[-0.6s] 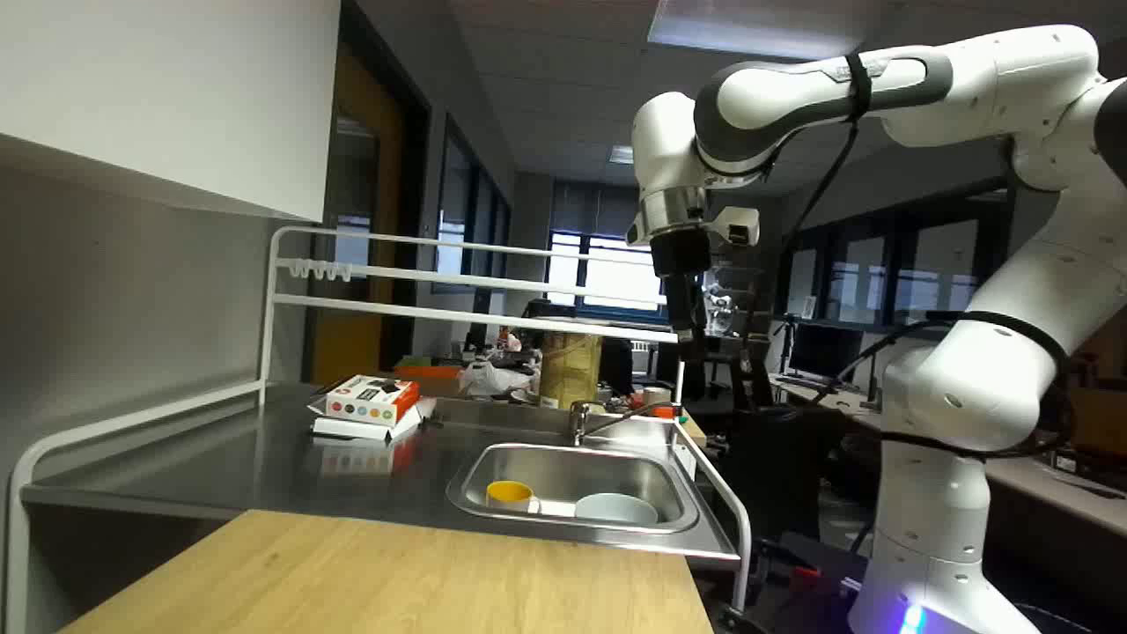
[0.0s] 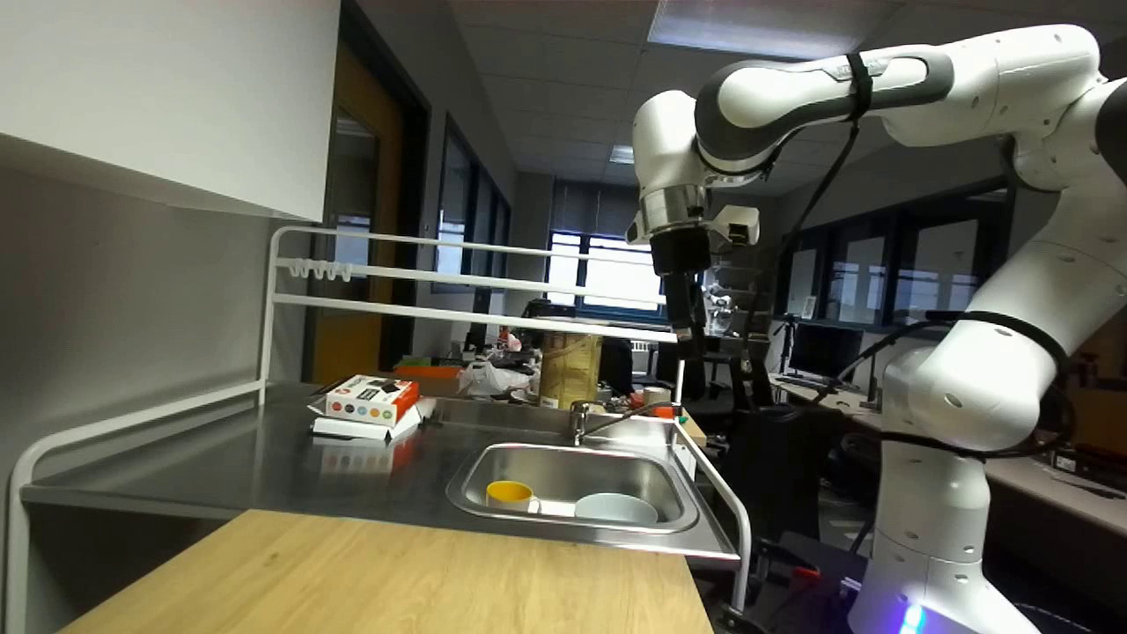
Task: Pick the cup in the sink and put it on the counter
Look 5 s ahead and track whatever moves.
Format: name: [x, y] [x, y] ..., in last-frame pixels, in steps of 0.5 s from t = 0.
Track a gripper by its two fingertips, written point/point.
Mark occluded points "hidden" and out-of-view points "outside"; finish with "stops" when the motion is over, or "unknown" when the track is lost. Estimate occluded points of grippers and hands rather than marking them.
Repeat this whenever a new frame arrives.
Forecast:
gripper: [698, 353]/[688, 358] [695, 357]/[685, 362] [659, 365]/[638, 369] [609, 367]/[575, 366] [585, 380]/[546, 377] [574, 398]/[533, 397] [586, 412]/[546, 413] [571, 453]/[531, 458] [547, 465]/[506, 472] [540, 480]/[499, 489] [540, 490]/[508, 499]

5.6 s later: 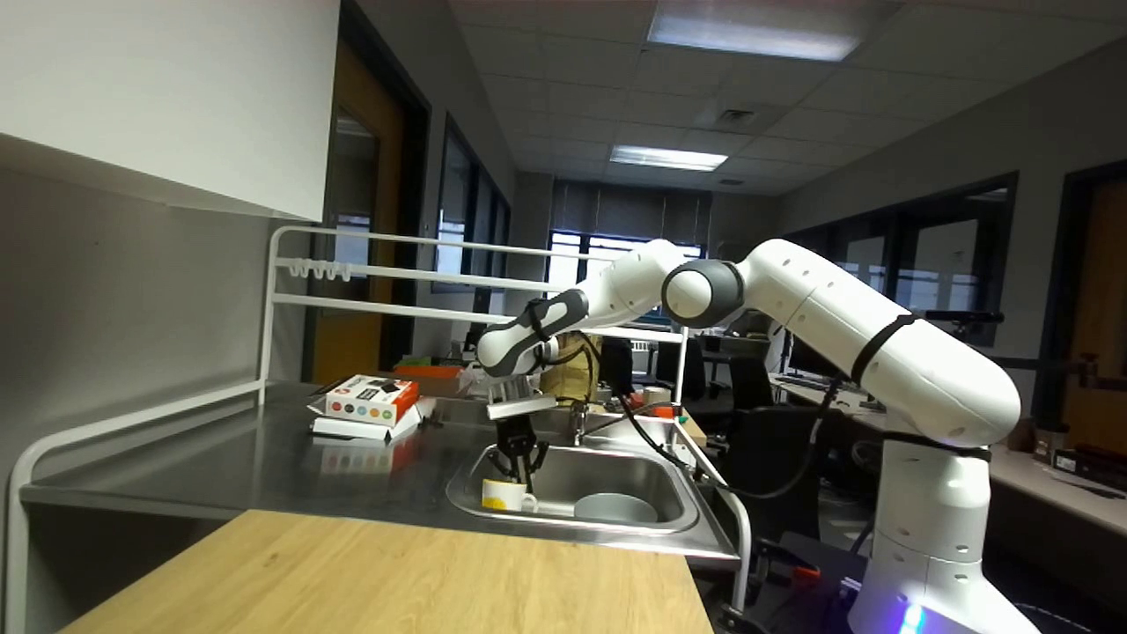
white and yellow mug: [505, 509] [505, 507] [504, 502] [513, 484] [523, 467] [524, 451] [519, 437] [497, 434] [471, 455] [455, 468] [443, 470]
gripper: [531, 490]/[523, 492] [526, 484]/[522, 485] [520, 476]/[517, 477] [519, 455]/[516, 455] [535, 440]/[532, 440] [554, 425]/[551, 425] [547, 414]/[545, 414] [522, 411]/[519, 410] [499, 421]/[496, 421] [476, 444]/[473, 445] [464, 440]/[461, 440]

